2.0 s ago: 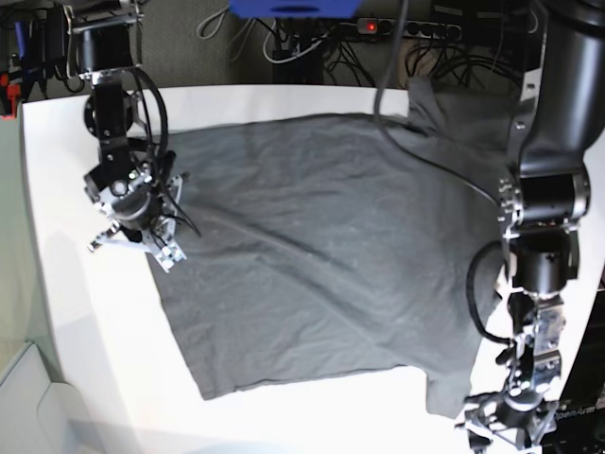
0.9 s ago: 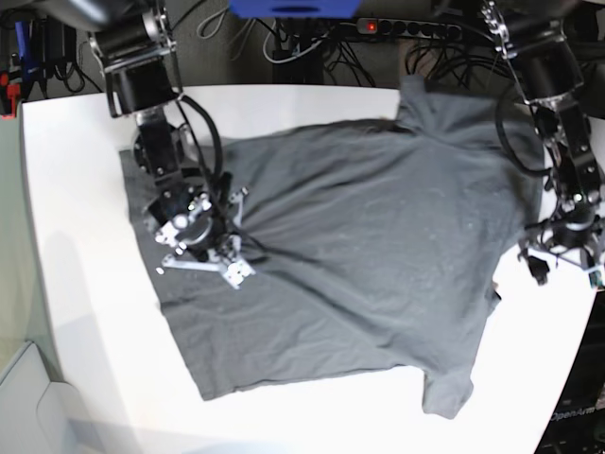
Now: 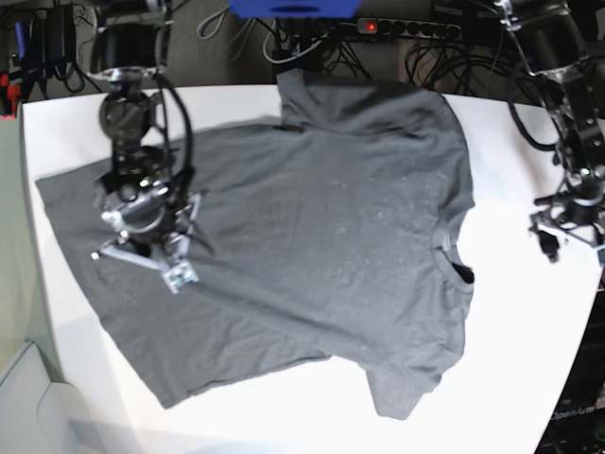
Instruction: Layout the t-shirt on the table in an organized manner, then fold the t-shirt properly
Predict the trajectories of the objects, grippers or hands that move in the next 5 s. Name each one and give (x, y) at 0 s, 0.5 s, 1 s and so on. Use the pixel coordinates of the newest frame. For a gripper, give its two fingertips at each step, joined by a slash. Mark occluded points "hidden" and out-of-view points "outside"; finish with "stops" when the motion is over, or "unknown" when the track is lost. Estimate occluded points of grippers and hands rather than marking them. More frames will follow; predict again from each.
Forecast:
dark grey t-shirt: (278, 243) (278, 243) (256, 244) (255, 247) (254, 249) (258, 253) stops
robot's left gripper: (594, 247)/(553, 260) outside/(588, 222) outside/(586, 216) outside/(587, 237) outside/(578, 248) outside/(602, 255) outside/(583, 267) (539, 353)/(499, 332) (488, 359)/(458, 326) (544, 314)/(506, 296) (585, 269)/(546, 259)
robot's right gripper: (167, 246)/(165, 247) (244, 203)/(242, 204) (181, 232)/(180, 233) (179, 246)/(178, 247) (263, 188)/(261, 189) (330, 171)/(328, 172) (359, 168)/(358, 169) (371, 187)/(353, 201) (393, 179)/(376, 193) (379, 163)/(364, 175) (381, 213)/(367, 224)

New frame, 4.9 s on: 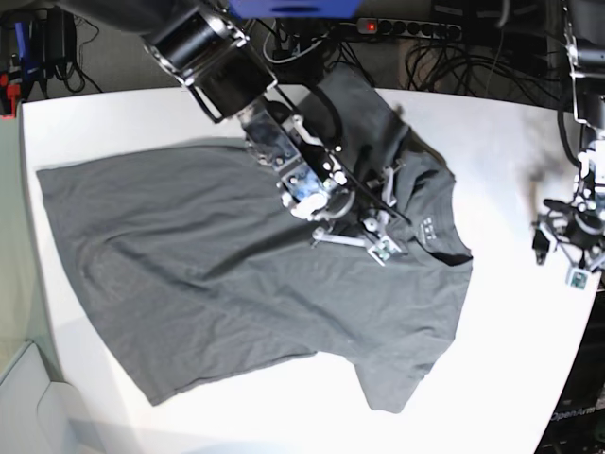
dark grey t-shirt: (262, 253) (261, 255) (261, 255) (260, 258) (259, 259) (259, 259) (259, 259) (259, 259) (258, 260) (255, 262) (252, 264)
robot's left gripper: (581, 277)/(542, 266) (585, 282)/(546, 271) (583, 293)/(544, 281) (554, 309)/(514, 293) (588, 316)/(550, 299) (583, 314)/(546, 292) (524, 314)/(485, 294) (488, 306)/(448, 290) (466, 300)/(426, 286) (440, 290)/(438, 289) (475, 309)/(473, 308)
robot's right gripper: (383, 204)/(369, 216) (372, 216)/(357, 228) (391, 207)/(373, 223) (410, 175)/(393, 194) (415, 159)/(398, 177) (418, 158)/(401, 176) (415, 151)/(398, 168) (411, 150)/(394, 167) (412, 150)/(395, 167) (404, 154)/(393, 164) (379, 181)/(377, 183)

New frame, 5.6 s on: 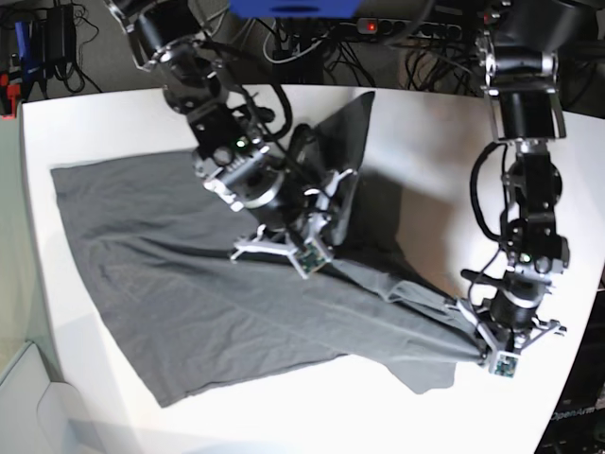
dark grey t-shirt: (248, 267) (244, 282) (229, 303) (225, 325) (208, 355) (187, 380) (180, 367) (232, 274) (236, 289) (241, 303) (243, 311)
robot's left gripper: (491, 358)/(488, 357) (490, 358)/(487, 357) (460, 338)/(457, 337) (448, 358)/(445, 357) outside outside outside (404, 323)/(401, 322) (400, 383)/(397, 382) outside outside
robot's right gripper: (332, 248)/(330, 249) (232, 340)/(229, 341) (161, 419)/(158, 420) outside outside outside outside outside (110, 434)/(103, 434) (151, 350)/(129, 351) (280, 283)/(233, 302)

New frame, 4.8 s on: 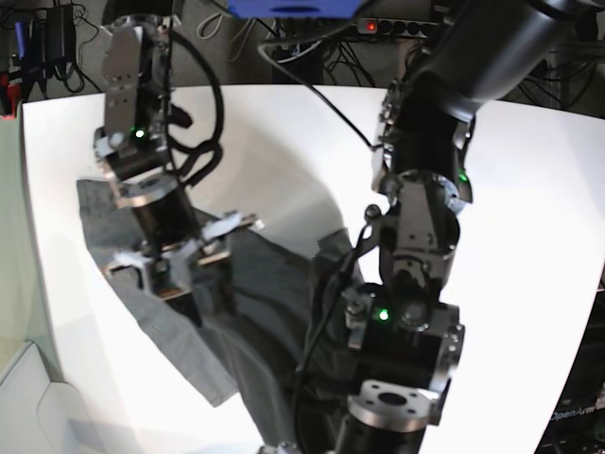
dark grey t-shirt: (244, 312) (242, 308) (241, 307) (241, 307) (241, 307) (241, 307) (241, 307) (242, 309) (247, 312) (246, 322) (226, 322)
robot's left gripper: outside outside outside outside outside outside outside outside outside outside (397, 404)/(394, 404)
robot's right gripper: (229, 313)/(201, 320) (337, 258)/(284, 288) (358, 265)/(305, 292) (368, 274)/(316, 303) (354, 265)/(301, 292) (323, 284)/(269, 306) (346, 293)/(293, 319) (330, 302)/(321, 306) (249, 322)/(246, 323) (162, 367)/(159, 367) (123, 450)/(120, 450)

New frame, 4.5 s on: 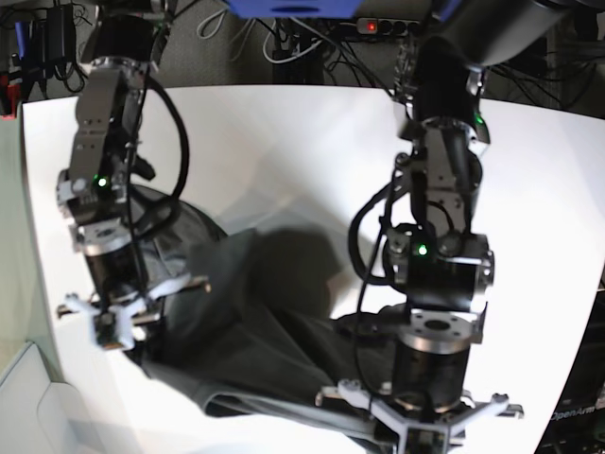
dark grey t-shirt: (246, 322) (226, 322) (216, 323) (228, 345) (234, 342) (236, 333) (239, 340) (241, 345) (255, 340) (262, 335) (250, 312)
robot's left gripper: outside (397, 404)/(394, 404) (386, 357)/(383, 356) outside outside outside outside outside outside (486, 446)/(483, 447) (504, 439)/(472, 446)
robot's right gripper: (162, 367)/(159, 367) (123, 450)/(120, 450) outside outside outside (58, 420)/(54, 420) outside outside outside outside outside

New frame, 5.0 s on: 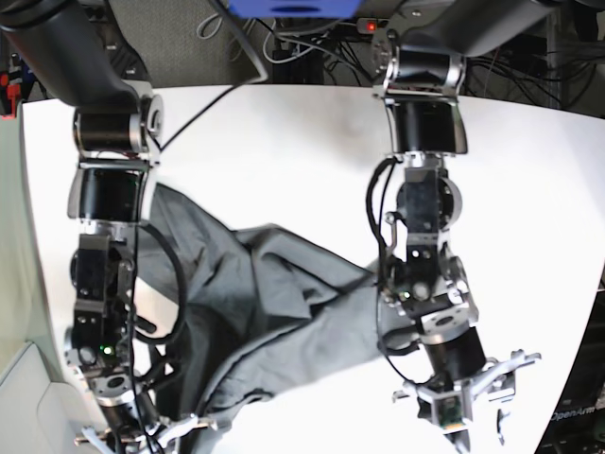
dark grey t-shirt: (250, 312) (250, 301) (248, 299) (238, 305) (242, 300) (240, 297) (238, 296) (238, 296) (240, 296) (245, 300) (249, 304)
robot's left gripper: (504, 439)/(472, 446) (501, 413)/(468, 420) (490, 353)/(457, 359) (456, 294)/(425, 296) (464, 293)/(431, 296) (443, 274)/(414, 274) (459, 277)/(430, 276) (459, 276)/(430, 276) (510, 271)/(481, 275) (531, 265)/(502, 271) (544, 251)/(515, 257)
robot's right gripper: outside (189, 452)/outside (168, 442)/(123, 445) (107, 441)/(62, 428) (80, 424)/(38, 399) (164, 312)/(114, 309) (179, 212)/(132, 214) (195, 190)/(151, 194) (168, 203)/(165, 203) (219, 243)/(216, 245) (112, 342)/(109, 342)

